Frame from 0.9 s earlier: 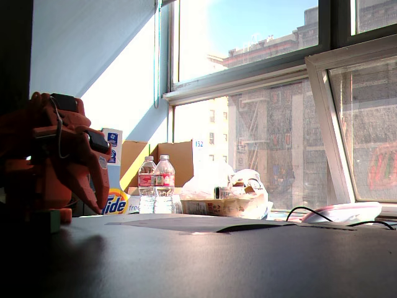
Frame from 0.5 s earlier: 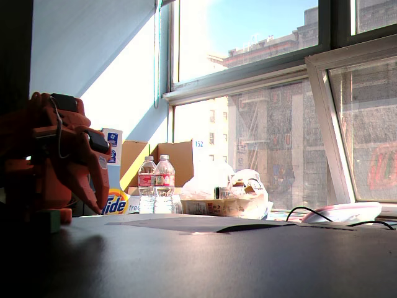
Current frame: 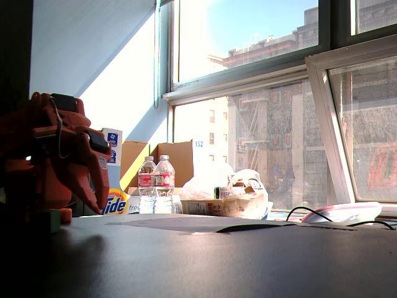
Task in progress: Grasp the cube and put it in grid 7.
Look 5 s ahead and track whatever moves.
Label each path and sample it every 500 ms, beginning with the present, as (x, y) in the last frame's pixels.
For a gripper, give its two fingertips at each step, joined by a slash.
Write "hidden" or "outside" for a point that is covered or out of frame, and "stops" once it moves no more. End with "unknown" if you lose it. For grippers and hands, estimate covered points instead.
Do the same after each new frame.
green cube: (45, 222) (45, 222) (45, 222) (45, 222) (45, 222) (45, 222) (45, 222) (71, 204) (160, 148) (190, 161) (199, 190)
red robot gripper: (100, 214)/(104, 209) (101, 213)/(104, 208) (98, 206)/(104, 199) (80, 169)/(100, 156) (53, 166)/(93, 151) (30, 199)/(80, 189) (30, 214)/(65, 207) (60, 209)/(83, 205) (155, 155)/(168, 144) (187, 164)/(198, 155) (197, 193)/(206, 184)

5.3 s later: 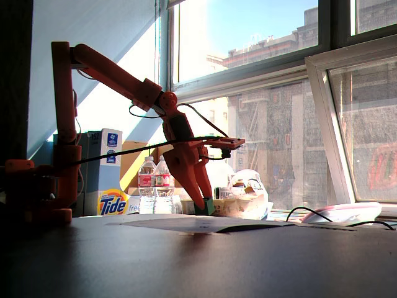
red robot gripper: (203, 210)/(211, 202) (207, 213)/(214, 204) (198, 177)/(211, 166) (189, 142)/(208, 128) (168, 117)/(188, 103) (107, 138)/(110, 133) (87, 173)/(90, 168) (91, 198)/(94, 193) (91, 199)/(94, 194) (89, 204)/(92, 199) (89, 204)/(92, 199)

